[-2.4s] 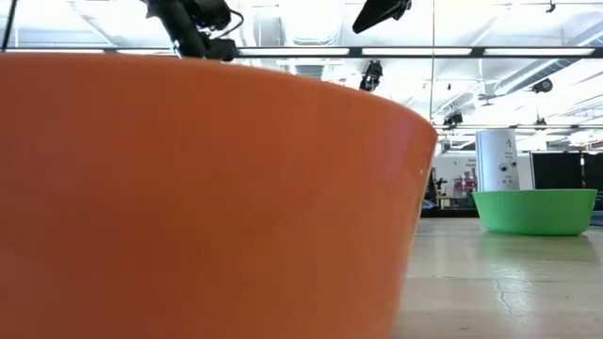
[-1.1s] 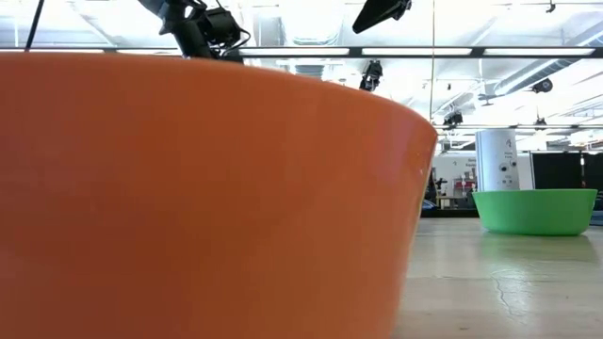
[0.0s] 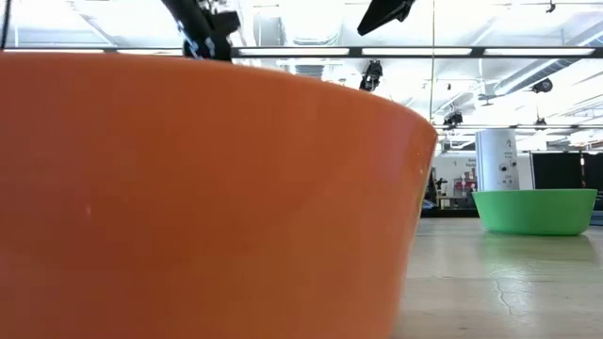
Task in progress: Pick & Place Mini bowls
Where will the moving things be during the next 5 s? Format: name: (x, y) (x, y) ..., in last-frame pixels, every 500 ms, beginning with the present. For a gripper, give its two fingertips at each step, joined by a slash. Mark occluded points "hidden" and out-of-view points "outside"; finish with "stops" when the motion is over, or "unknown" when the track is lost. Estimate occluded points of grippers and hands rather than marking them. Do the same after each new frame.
green mini bowl: (534, 212) (534, 212) (534, 212) (534, 212) (534, 212) (534, 212) (534, 212) (528, 211) (506, 188) (477, 151) (441, 109)
robot's left gripper: (236, 74)/(237, 73) (222, 27)/(222, 27) outside outside outside outside outside outside outside outside outside
robot's right gripper: (360, 32)/(360, 34) (383, 30)/(383, 32) (430, 45)/(432, 49) (466, 83)/(468, 85) (471, 124)/(480, 127) (482, 172)/(491, 175) (487, 195)/(496, 197) (491, 201)/(496, 203) (492, 203)/(492, 203) (452, 140)/(452, 140) (437, 93)/(437, 93)

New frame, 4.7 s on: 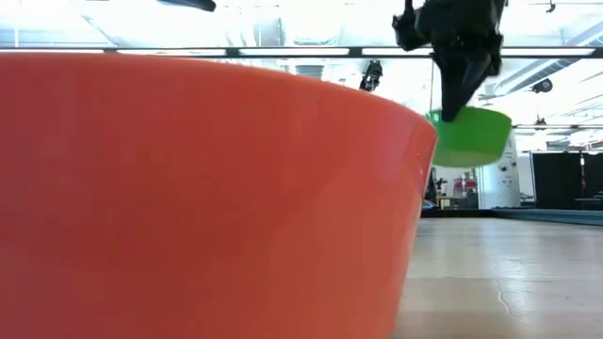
green mini bowl: (465, 137) (423, 94) (397, 79) (375, 72) (363, 73) (359, 68) (357, 65) (351, 64) (347, 64) (345, 63) (343, 60)
robot's left gripper: outside (249, 2)/outside outside (303, 15)/(309, 10) (321, 19)/(328, 13) (324, 18)/(331, 13) (314, 26)/(322, 21) (311, 34)/(320, 28) (308, 45)/(316, 39) (313, 43)/(313, 43) (312, 44)/(312, 44)
robot's right gripper: (448, 121)/(448, 121) (423, 82)/(423, 82) (402, 69)/(402, 69) (387, 68)/(387, 68) (381, 73)/(381, 73) (380, 69)/(380, 69) (378, 67)/(378, 67) (372, 64)/(372, 64) (372, 64)/(371, 64) (371, 63)/(370, 63) (374, 66)/(368, 60)

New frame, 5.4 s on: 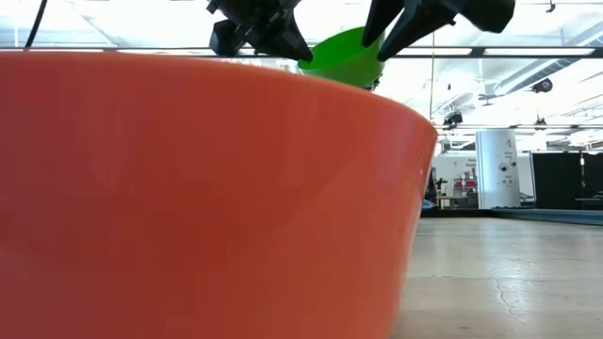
green mini bowl: (342, 58) (325, 56) (290, 52) (263, 55) hidden hidden hidden hidden hidden hidden hidden
robot's left gripper: (312, 42)/(312, 42) (302, 39)/(302, 39) (274, 25)/(274, 25) (240, 54)/(240, 54) (225, 80)/(225, 80) (229, 95)/(229, 95) (230, 98)/(230, 97) (231, 95)/(232, 94) (234, 87)/(236, 85) (231, 99)/(231, 99) (237, 78)/(237, 78)
robot's right gripper: (380, 60)/(367, 48) (386, 38)/(376, 29) outside outside stops

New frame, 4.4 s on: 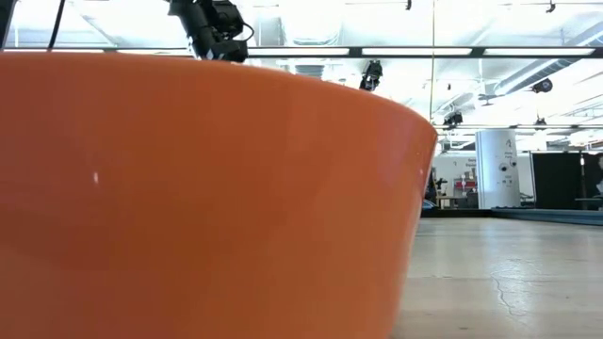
robot's left gripper: (231, 97)/(231, 97) (235, 87)/(235, 87) (240, 36)/(240, 36) outside (221, 45)/(221, 45) (221, 61)/(221, 61) stops
robot's right gripper: outside outside outside (399, 2)/(398, 6) (386, 51)/(386, 54) (373, 100)/(374, 103) (374, 126)/(383, 133) (360, 158)/(369, 164) (351, 180)/(362, 184) (349, 211)/(359, 212) (352, 214)/(353, 214)

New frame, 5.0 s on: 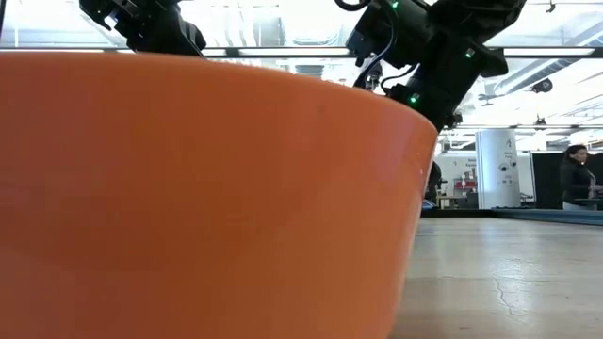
blue mini bowl: hidden hidden hidden hidden (344, 82) (354, 60) (365, 38) (372, 34) (373, 34) (372, 32) (365, 48)
robot's right gripper: (352, 214)/(353, 214) (352, 213)/(353, 213) (352, 211)/(352, 211) (346, 181)/(347, 181) (348, 111)/(348, 112) (355, 59)/(355, 60) (370, 41)/(370, 42) (378, 51)/(378, 51) (378, 53)/(378, 53) (380, 39)/(380, 39) (375, 50)/(375, 50)

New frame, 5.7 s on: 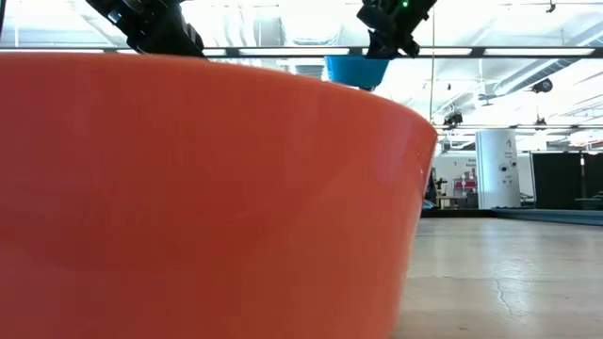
blue mini bowl: (356, 71) (362, 81) (364, 94) (364, 102) (366, 106) hidden hidden hidden hidden hidden hidden
robot's left gripper: (224, 58)/(224, 58) (224, 58)/(224, 58) (224, 58)/(224, 58) (224, 58)/(224, 58) (224, 58)/(224, 58) (224, 58)/(224, 58) (224, 58)/(224, 58) (223, 58)/(223, 58) (224, 58)/(224, 58) (215, 28)/(215, 28) (176, 43)/(176, 43)
robot's right gripper: (363, 73)/(363, 73) (370, 81)/(370, 82) (370, 95)/(370, 95) (374, 108)/(375, 108) (373, 107)/(373, 108) (372, 107)/(374, 108) (370, 106)/(375, 108) (369, 106)/(375, 108) (374, 68)/(375, 69) (373, 15)/(373, 15) outside

